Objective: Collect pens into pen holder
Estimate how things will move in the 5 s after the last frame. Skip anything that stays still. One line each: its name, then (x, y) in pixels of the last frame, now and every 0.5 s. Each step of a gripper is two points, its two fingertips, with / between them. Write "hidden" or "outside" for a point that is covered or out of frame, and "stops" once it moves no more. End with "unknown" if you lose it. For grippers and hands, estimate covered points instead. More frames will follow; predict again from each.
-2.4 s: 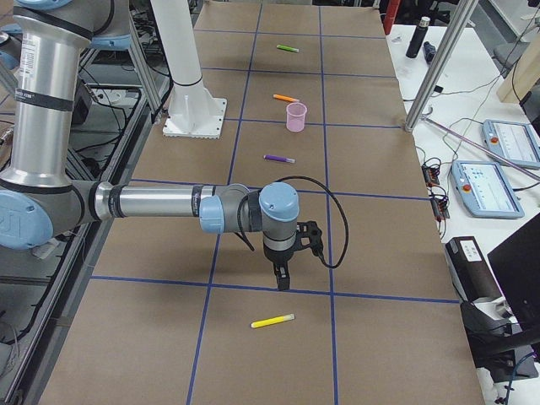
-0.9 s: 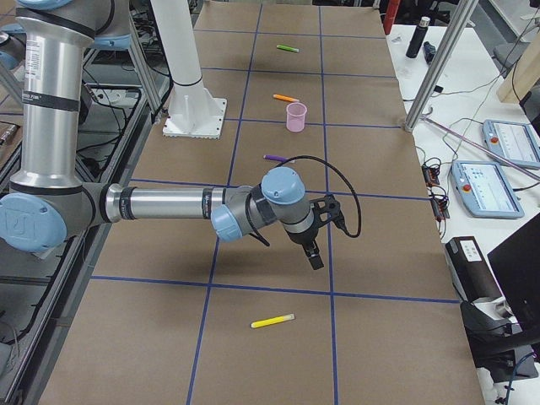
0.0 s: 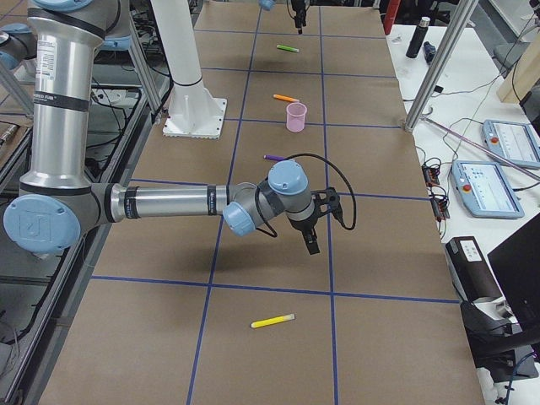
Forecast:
green pen: (288, 48) (288, 48) (288, 48) (288, 48) (288, 49) (289, 49) (300, 50) (308, 55) (310, 72) (305, 86) (301, 100)
robot's left gripper: (303, 28)/(300, 35) (296, 44)/(293, 50) (296, 48)/(293, 52) (295, 49)/(293, 53) (295, 50)/(293, 53) (295, 50)/(294, 51) (306, 49)/(304, 50) (324, 51)/(322, 52) (319, 70)/(316, 70) (314, 86)/(312, 87) (311, 94)/(309, 95)
robot's right gripper: (308, 224)/(315, 249) (308, 223)/(316, 248) (308, 223)/(316, 249) (308, 223)/(316, 249) (308, 224)/(315, 250) (307, 224)/(315, 250) (308, 222)/(316, 248) (311, 216)/(320, 241) stops

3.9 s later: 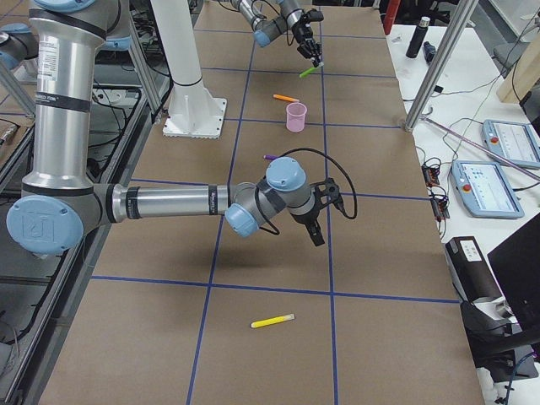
green pen: (310, 70) (306, 84) (301, 98) (297, 112) (296, 115) stops
robot's left gripper: (320, 66)/(317, 67) (315, 85)/(313, 86) (311, 94)/(309, 94) (312, 95)/(305, 97) (312, 91)/(299, 95) (319, 55)/(308, 60) (322, 13)/(314, 19) (316, 3)/(309, 10) stops
robot's right gripper: (311, 216)/(320, 240) (311, 215)/(321, 240) (311, 215)/(321, 240) (311, 215)/(321, 240) (309, 218)/(318, 243) (297, 234)/(306, 260) (284, 271)/(293, 297) (283, 296)/(288, 322) (284, 304)/(287, 329) (286, 303)/(289, 325) (283, 307)/(286, 324)

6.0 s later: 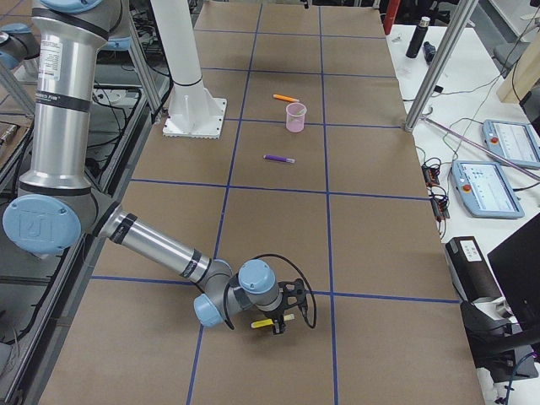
yellow pen: (273, 321) (274, 319) (276, 317) (284, 300) (311, 245) (337, 190) (334, 147) (326, 107) (315, 100) (304, 97) (302, 103)
robot's right gripper: (281, 313)/(283, 325) (281, 314)/(283, 324) (283, 314)/(284, 322) (293, 305)/(294, 310) (332, 251)/(333, 256) (350, 187)/(352, 192) (348, 135)/(350, 139) (333, 100)/(334, 104) (317, 89)/(318, 93) (313, 92)/(313, 96) (311, 99)/(311, 102)

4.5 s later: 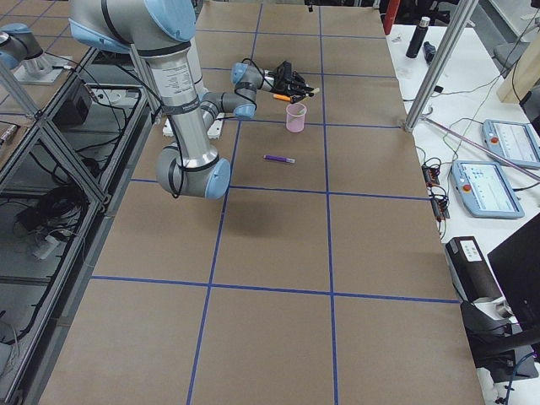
yellow pen: (305, 96) (302, 103) (299, 110) (297, 115) hidden hidden hidden hidden hidden hidden hidden
robot's left gripper: (317, 6)/(310, 13) (317, 6)/(310, 13) (318, 6)/(312, 13) (320, 6)/(315, 13) (322, 20)/(318, 26) (316, 51)/(312, 57) (301, 76)/(296, 85) (297, 91)/(292, 100) (297, 96)/(293, 102) stops
robot's right gripper: (313, 92)/(313, 95) (311, 99)/(311, 102) (307, 99)/(307, 105) (309, 93)/(309, 110) (328, 108)/(327, 125) (334, 127)/(335, 144) (334, 141)/(338, 158) stops

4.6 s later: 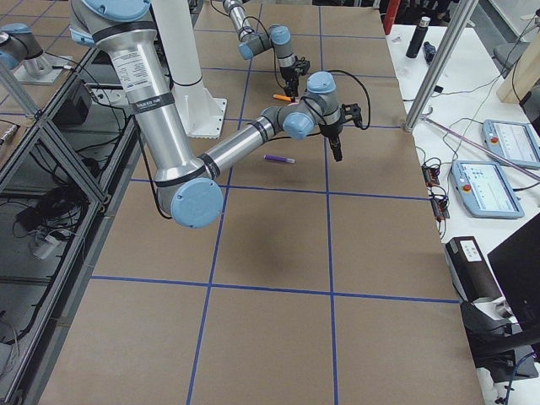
orange pen: (286, 98) (286, 98) (286, 98) (286, 98) (286, 98) (291, 93) (295, 87) (300, 82) (301, 89) (301, 96) hidden
robot's left gripper: (296, 97)/(293, 102) (296, 99)/(293, 104) (296, 100)/(294, 104) (295, 101)/(293, 103) (295, 101)/(293, 104) (294, 101)/(293, 103) (299, 90)/(298, 92) (309, 82)/(307, 83) (316, 92)/(314, 92) (312, 97)/(310, 98) (311, 99)/(309, 100)

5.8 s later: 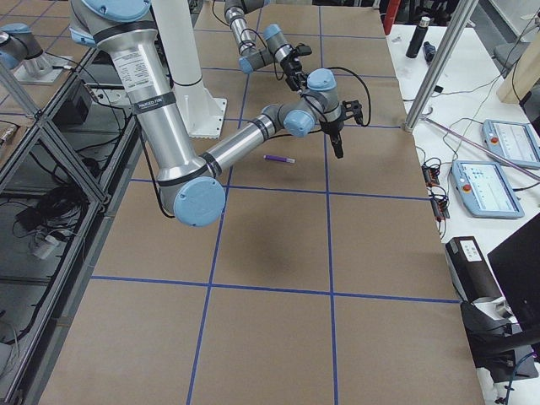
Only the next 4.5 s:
robot's left gripper: (313, 97)/(306, 99) (317, 87)/(306, 92) (319, 56)/(311, 62) (320, 40)/(313, 46) stops
robot's right gripper: (336, 139)/(340, 157) (333, 134)/(335, 152) (316, 128)/(316, 145) (301, 137)/(300, 152) (302, 145)/(300, 160) (302, 155)/(300, 168) (299, 157)/(296, 167) (294, 158)/(292, 166) (293, 159)/(291, 165) (295, 156)/(294, 159)

